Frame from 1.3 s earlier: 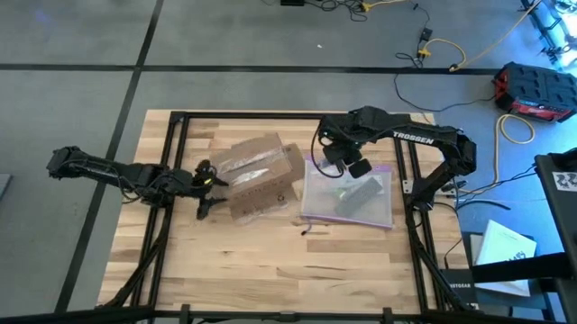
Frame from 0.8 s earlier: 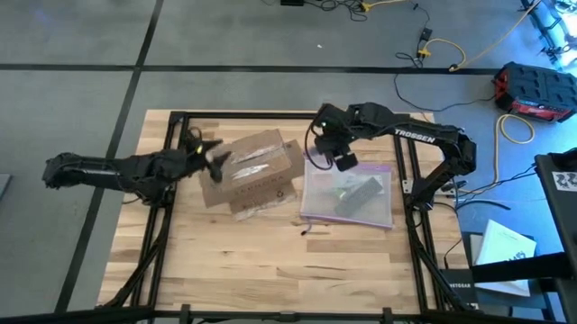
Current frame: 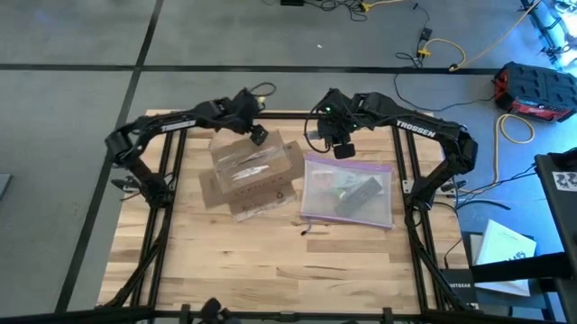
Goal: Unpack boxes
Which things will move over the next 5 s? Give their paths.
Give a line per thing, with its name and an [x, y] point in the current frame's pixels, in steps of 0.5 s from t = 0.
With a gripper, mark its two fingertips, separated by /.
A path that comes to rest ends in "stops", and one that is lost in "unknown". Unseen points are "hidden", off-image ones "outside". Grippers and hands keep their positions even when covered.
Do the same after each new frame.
brown cardboard box: [253, 173] [254, 189] [255, 205] [255, 218] stops
strip of clear packing tape: [284, 157] [288, 174] [291, 192] [294, 206] stops
robot's left gripper: [252, 125]/[261, 132] [271, 154]/[276, 164] [271, 153]/[275, 164] [259, 187]/[260, 201] [263, 199]/[265, 213] [259, 200]/[259, 214] [270, 183]/[273, 198] [276, 164]/[284, 177] [289, 162]/[297, 176] stops
robot's right gripper: [330, 137]/[329, 131] [338, 153]/[336, 147] [347, 176]/[343, 170] [329, 188]/[327, 183] [330, 210]/[328, 204] [328, 202]/[328, 196] [322, 192]/[322, 186] [314, 183]/[314, 176] stops

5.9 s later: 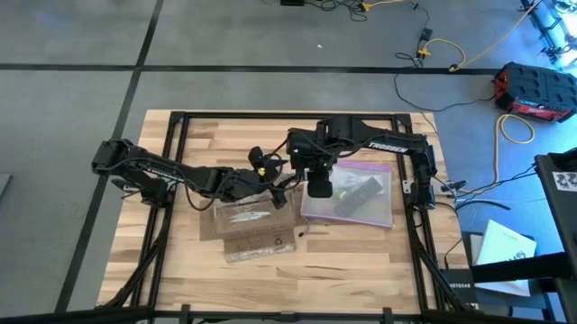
brown cardboard box: [254, 215] [254, 215] [254, 215] [254, 215] [254, 215] [256, 218] [257, 221] [259, 224] [259, 227] [263, 230] [264, 231]
strip of clear packing tape: [293, 203] [293, 203] [293, 203] [293, 203] [293, 203] [295, 210] [297, 217] [299, 225] [300, 227] [303, 229] [304, 230]
robot's left gripper: [288, 161]/[296, 174] [288, 163]/[295, 177] [275, 170]/[280, 186] [270, 197]/[272, 212] [276, 197]/[277, 212] [277, 200]/[279, 214] [277, 214]/[275, 228] [279, 221]/[275, 235] [283, 225]/[278, 240] [287, 229]/[282, 244] [287, 230]/[282, 244]
robot's right gripper: [311, 181]/[311, 174] [310, 183]/[309, 176] [310, 181]/[309, 174] [320, 193]/[318, 187] [321, 195]/[318, 190] [321, 195]/[318, 189] [323, 218]/[322, 212] [325, 233]/[326, 228] stops

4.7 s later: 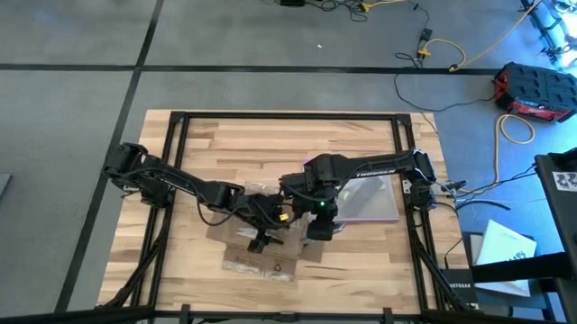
strip of clear packing tape: [304, 230] [304, 230] [304, 230] [304, 230] [305, 230] [304, 229] [304, 226] [305, 222] [306, 219] [308, 217] [309, 215]
robot's right gripper: [325, 237]/[326, 231] [325, 237]/[326, 231] [325, 236]/[326, 231] [326, 235]/[327, 230] [325, 232]/[326, 226] [324, 228]/[325, 222] [322, 221]/[323, 215] [324, 211]/[325, 206] [325, 216]/[326, 211] [329, 222]/[330, 217] [329, 219]/[330, 214]

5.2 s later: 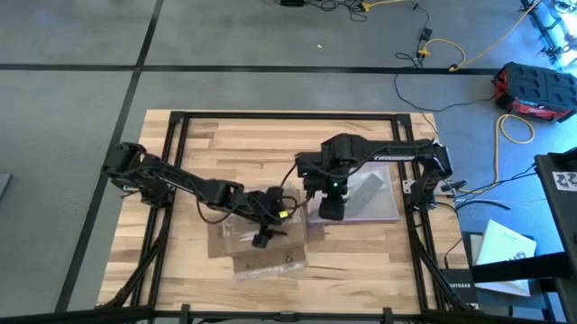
strip of clear packing tape: [310, 214] [323, 216] [333, 227] [338, 230] [335, 224] [327, 214] [325, 211] [325, 212] [325, 214] [327, 215] [330, 213]
robot's left gripper: [291, 218]/[287, 232] [289, 199]/[287, 214] [289, 200]/[286, 215] [289, 205]/[286, 221] [299, 197]/[298, 214] [310, 198]/[311, 215] [318, 203]/[316, 216] [321, 202]/[319, 215] [323, 209]/[322, 214] stops
robot's right gripper: [330, 211]/[331, 206] [344, 218]/[346, 213] [342, 242]/[344, 237] [343, 243]/[345, 239] [347, 231]/[348, 226] [336, 211]/[337, 206] [338, 214]/[338, 209] [337, 216]/[337, 211] [337, 217]/[337, 212] [339, 222]/[339, 217] [349, 203]/[347, 189]

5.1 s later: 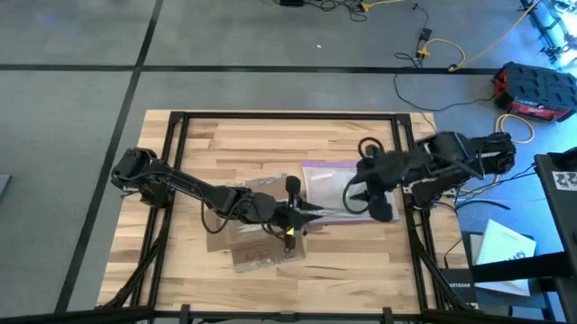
strip of clear packing tape: [331, 212] [326, 204] [325, 204] [324, 202] [323, 200] [323, 200] [327, 196] [333, 193] [316, 195] [285, 200] [273, 204]
robot's left gripper: [323, 208]/[322, 212] [325, 201]/[324, 205] [325, 197]/[325, 201] [326, 199]/[326, 203] [326, 199]/[326, 202] [326, 199]/[326, 202] [327, 185]/[327, 193] [323, 171]/[325, 182] [248, 159]/[251, 166] [196, 179]/[198, 181] [226, 208]/[226, 208]
robot's right gripper: [350, 199]/[349, 186] [337, 205]/[338, 189] [329, 217]/[330, 193] [325, 209]/[326, 197] [325, 204]/[326, 193] [324, 204]/[324, 199] [326, 201]/[326, 197] [333, 194]/[333, 191] [316, 197]/[315, 194] [281, 196]/[280, 192] [268, 201]/[267, 197]

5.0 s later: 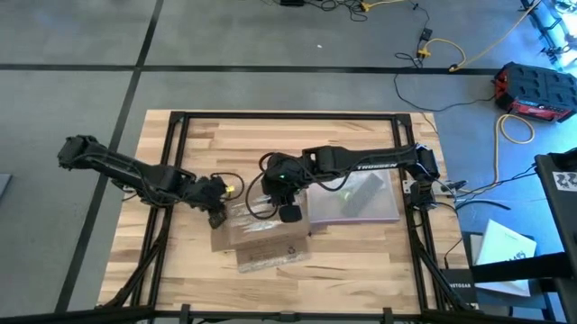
brown cardboard box: [268, 223] [284, 219] stops
robot's left gripper: [226, 208]/[226, 208] [250, 194]/[250, 194] [250, 193]/[250, 193] [251, 191]/[251, 191] [251, 189]/[251, 189] [253, 188]/[253, 188] [253, 188]/[253, 188] [253, 188]/[253, 188] [253, 188]/[253, 188] [253, 188]/[253, 188] [252, 195]/[252, 195]

